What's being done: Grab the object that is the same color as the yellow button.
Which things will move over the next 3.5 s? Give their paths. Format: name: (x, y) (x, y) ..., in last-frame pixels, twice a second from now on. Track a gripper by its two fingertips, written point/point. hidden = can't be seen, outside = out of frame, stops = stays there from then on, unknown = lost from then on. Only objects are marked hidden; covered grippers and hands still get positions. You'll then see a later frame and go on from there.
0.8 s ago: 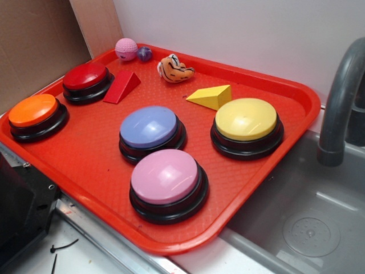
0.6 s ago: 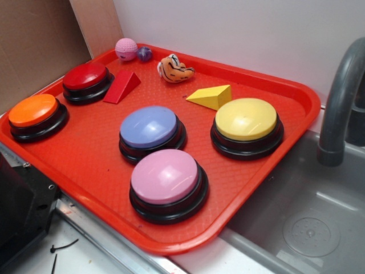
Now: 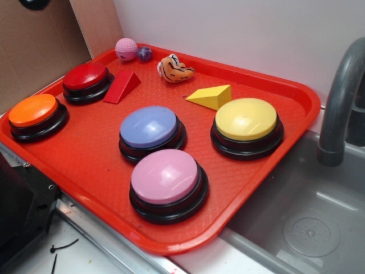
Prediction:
yellow wedge block: (212, 96) (212, 96) (212, 96) (212, 96) (212, 96) (212, 96) (213, 97) (196, 82)
robot's right gripper: outside/(42, 8) (113, 3)/(105, 24) (188, 20)/(166, 49) (210, 45)/(186, 74) (220, 77)/(196, 103) (229, 94)/(206, 117) (231, 100)/(212, 117) (218, 96)/(204, 112)

